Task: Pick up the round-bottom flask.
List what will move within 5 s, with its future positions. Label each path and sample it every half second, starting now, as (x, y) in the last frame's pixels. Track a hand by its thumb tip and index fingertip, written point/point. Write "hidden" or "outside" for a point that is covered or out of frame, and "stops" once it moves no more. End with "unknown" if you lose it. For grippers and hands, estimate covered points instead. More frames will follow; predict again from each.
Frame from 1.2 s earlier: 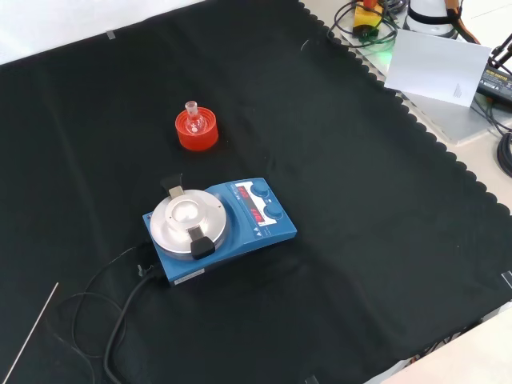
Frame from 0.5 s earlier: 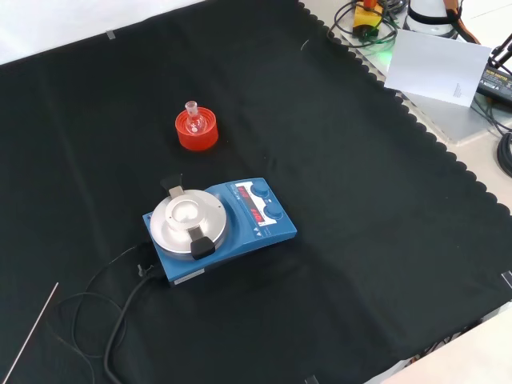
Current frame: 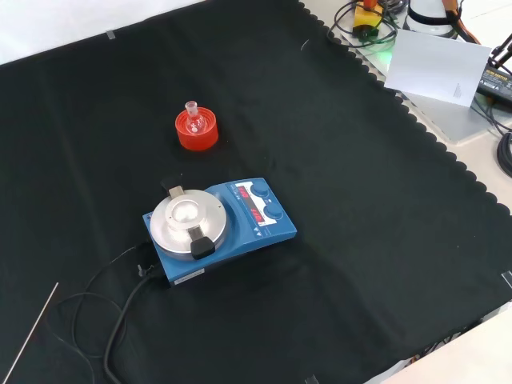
five-fingered robot hand: outside outside outside outside (194, 41)/(152, 28) (190, 56)/(153, 45) (190, 70)/(156, 59) (194, 81)/(160, 71) (194, 91)/(161, 81) (195, 101)/(161, 91) (196, 106)/(163, 97)

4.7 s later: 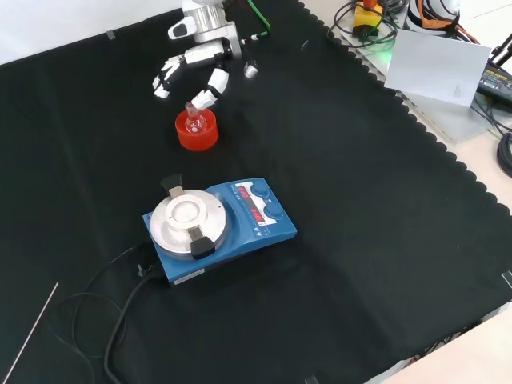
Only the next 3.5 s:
five-fingered robot hand: (195, 105)/(162, 95) (196, 107)/(163, 98) (198, 109)/(165, 101) (198, 111)/(168, 104) (198, 113)/(171, 107) (198, 115)/(174, 110) (198, 114)/(183, 110) (198, 110)/(185, 104)

